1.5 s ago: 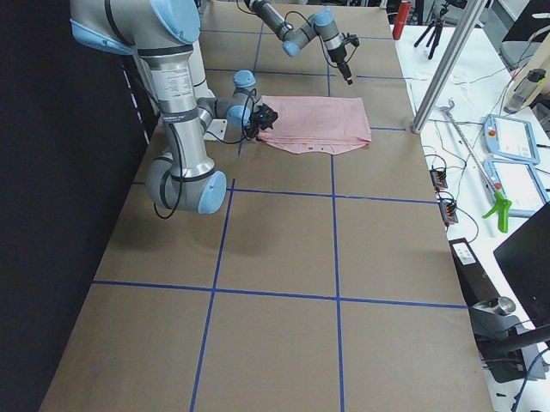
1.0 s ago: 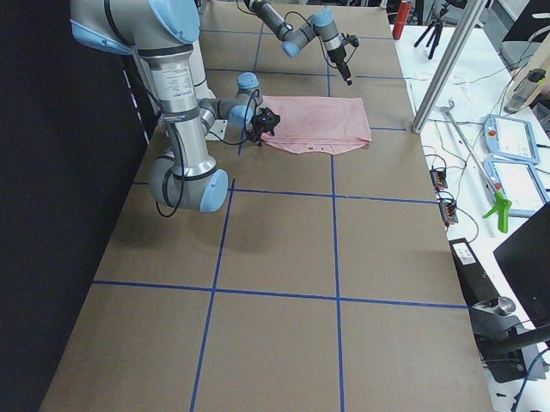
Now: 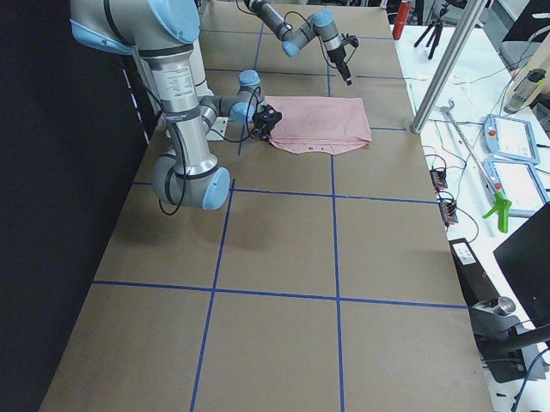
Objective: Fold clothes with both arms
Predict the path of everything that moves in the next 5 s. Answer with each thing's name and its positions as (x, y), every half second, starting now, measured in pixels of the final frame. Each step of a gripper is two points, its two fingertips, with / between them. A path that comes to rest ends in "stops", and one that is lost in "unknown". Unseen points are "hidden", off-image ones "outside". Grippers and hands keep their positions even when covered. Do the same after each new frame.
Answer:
robot's left gripper: (346, 83)/(349, 87) (345, 83)/(348, 87) (322, 89)/(326, 93) (291, 85)/(295, 89) (266, 94)/(270, 98) (256, 98)/(261, 103) (255, 99)/(259, 104) (254, 98)/(258, 103) (253, 100)/(256, 104) (252, 100)/(252, 100) (247, 91)/(248, 91)
robot's right gripper: (270, 138)/(268, 140) (272, 138)/(271, 138) (266, 134)/(266, 134) (257, 131)/(257, 132) (257, 131)/(256, 132) (257, 131)/(256, 131) (257, 131)/(256, 131) (257, 130)/(256, 130) (257, 130)/(256, 130) (257, 130)/(256, 130) (253, 126)/(253, 126)

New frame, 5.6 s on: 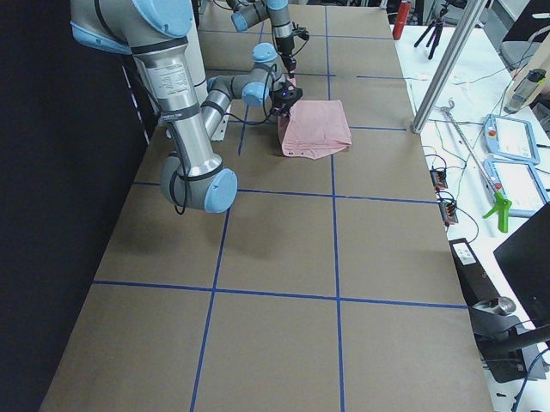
robot's left gripper: (293, 80)/(293, 80) (320, 86)/(320, 86) (330, 85)/(331, 86) (339, 90)/(339, 90) (346, 84)/(349, 89) (346, 71)/(349, 76) (348, 33)/(346, 39) outside/(339, 2) outside outside outside
robot's right gripper: (290, 117)/(289, 117) (321, 119)/(320, 120) (333, 123)/(332, 123) (343, 131)/(341, 132) (372, 135)/(362, 145) (375, 138)/(362, 154) (384, 184)/(376, 207) (363, 232)/(362, 260) (349, 231)/(351, 259) (317, 238)/(319, 267) (311, 244)/(312, 273)

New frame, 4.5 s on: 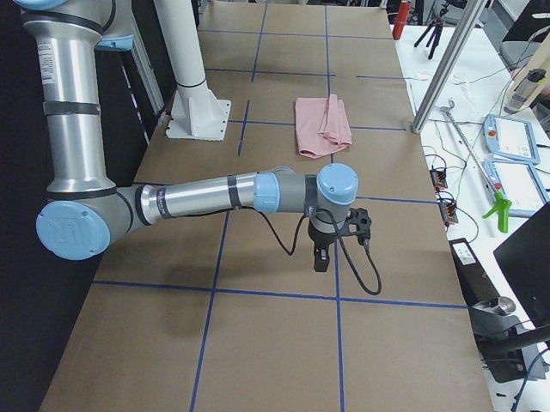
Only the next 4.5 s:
robot's right gripper: (317, 238)/(319, 267) (311, 244)/(312, 273) stops

